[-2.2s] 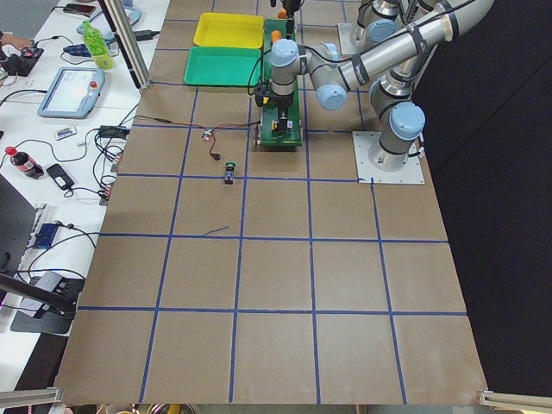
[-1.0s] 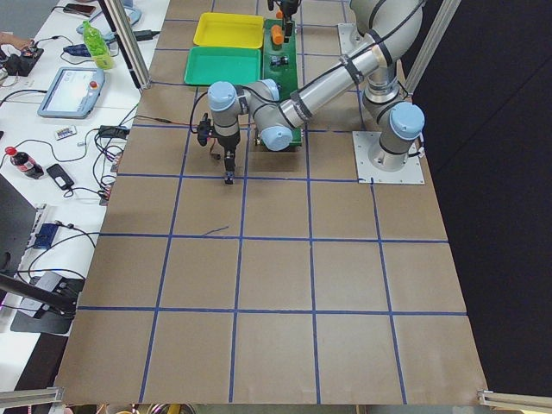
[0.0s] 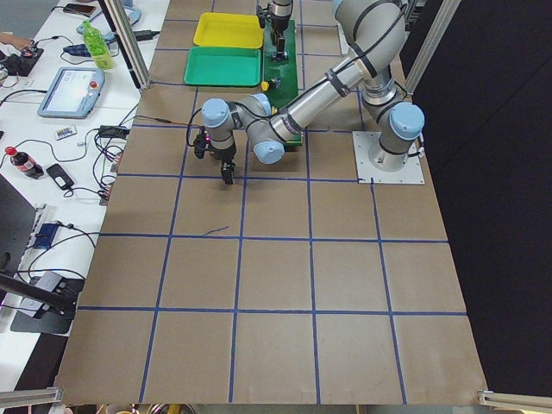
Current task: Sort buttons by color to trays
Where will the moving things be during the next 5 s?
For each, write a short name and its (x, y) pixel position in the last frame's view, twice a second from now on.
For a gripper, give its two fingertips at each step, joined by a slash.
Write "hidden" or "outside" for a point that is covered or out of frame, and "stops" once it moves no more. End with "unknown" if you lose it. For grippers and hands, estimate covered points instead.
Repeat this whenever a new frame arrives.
green push button: (229, 173) (230, 170) (231, 167) (235, 162) (252, 146) (268, 131) (276, 125) (277, 126) (277, 123) (278, 120) (278, 117)
green push button: (279, 56) (269, 52) (259, 47) (249, 47) (240, 57) (231, 67) (227, 72) stops
yellow push button: hidden hidden hidden hidden hidden (282, 97) (282, 95) (282, 93) (282, 90) (282, 87) (282, 84)
orange cylinder: hidden hidden hidden (277, 24) (277, 21) (277, 19) (277, 17) (276, 15) (273, 13) (270, 11) hidden
robot's left gripper: (230, 179)/(232, 160) (230, 182)/(232, 162) (231, 181)/(232, 165) (239, 166)/(238, 149) (264, 134)/(263, 119) (277, 128)/(276, 113) (278, 131)/(277, 116) (278, 132)/(277, 115) (275, 130)/(275, 112) (265, 117)/(265, 99) (270, 99)/(269, 83)
robot's right gripper: (278, 57)/(275, 45) (279, 59)/(277, 52) (273, 55)/(272, 49) (241, 50)/(240, 45) (227, 58)/(227, 51) (228, 52)/(227, 40) (243, 23)/(241, 11) (269, 30)/(267, 18) (276, 42)/(274, 30) (277, 42)/(274, 31) (280, 48)/(276, 37)

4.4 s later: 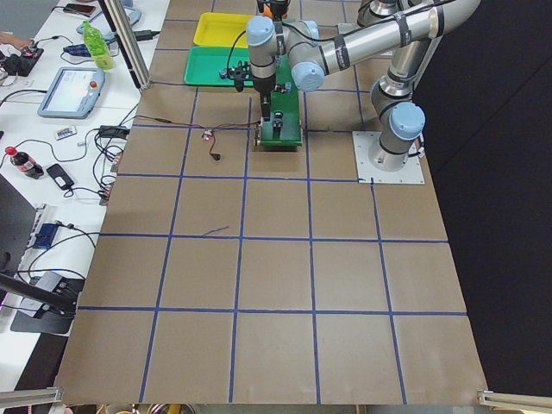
green push button: (278, 121) (278, 118) (278, 115) (278, 112) (278, 109) (278, 107) (278, 104) (278, 102) (278, 99) (278, 97) (278, 94)
yellow push button: (282, 87) (282, 85) (281, 82) (281, 80) (281, 77) (281, 75) (281, 73) (281, 71) (281, 68) (281, 66) (281, 63)
robot's left gripper: (267, 121)/(267, 103) (267, 104)/(267, 87) (274, 83)/(274, 67) (274, 78)/(274, 63) stops
robot's right gripper: (277, 43)/(274, 31) (279, 46)/(275, 34) (283, 54)/(277, 43) (280, 59)/(275, 49) (272, 55)/(270, 50) (254, 39)/(253, 35) (241, 17)/(241, 13) (242, 16)/(242, 12) (242, 17)/(242, 8) (248, 11)/(247, 1) (266, 19)/(265, 8)

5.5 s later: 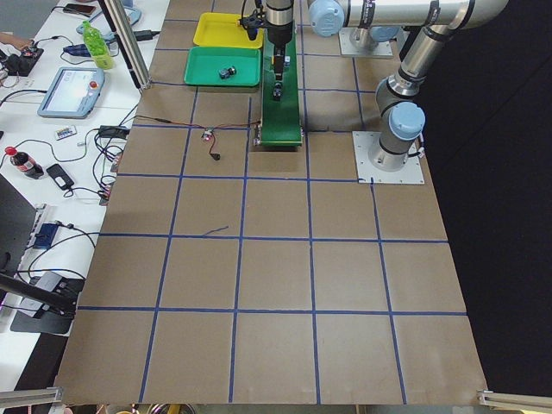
green push button: (278, 91) (278, 89) (278, 87) (278, 84) (277, 82) (277, 79) hidden hidden hidden hidden hidden
robot's right gripper: (276, 40)/(277, 29) (279, 63)/(280, 51) (283, 65)/(283, 53) (280, 61)/(280, 55) (261, 43)/(261, 37) (241, 25)/(240, 20) (242, 23)/(240, 18) (247, 27)/(244, 20) (250, 19)/(247, 10) (262, 18)/(257, 8) (286, 32)/(278, 22)

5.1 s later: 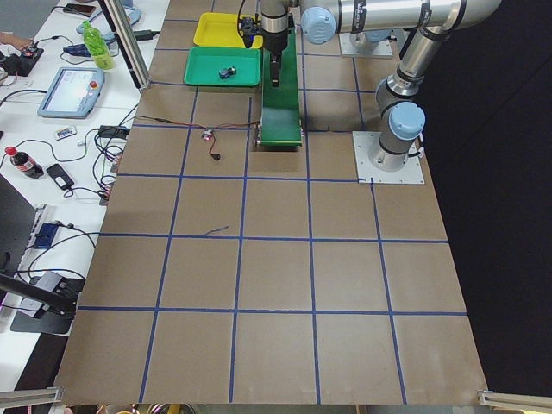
green push button: hidden hidden hidden hidden hidden hidden hidden (254, 52) (242, 55) (234, 58) (234, 58)
robot's right gripper: (288, 34)/(280, 24) (292, 41)/(279, 33) (287, 45)/(271, 39) (280, 53)/(263, 48) (281, 55)/(264, 50) (282, 56)/(267, 51) (277, 56)/(270, 54) (257, 49)/(251, 47) (243, 43)/(236, 40) (246, 31)/(229, 24) outside

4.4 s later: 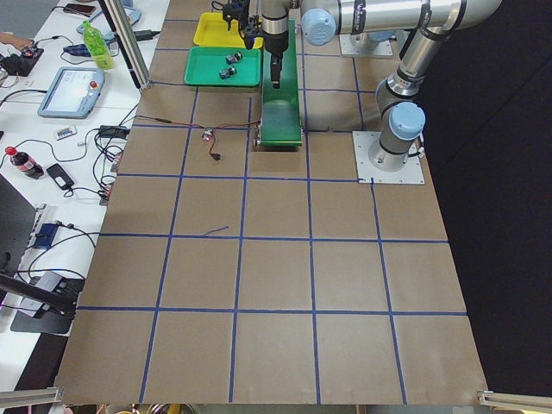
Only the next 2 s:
robot's right gripper: (245, 37)/(230, 30) (253, 5)/outside outside outside outside

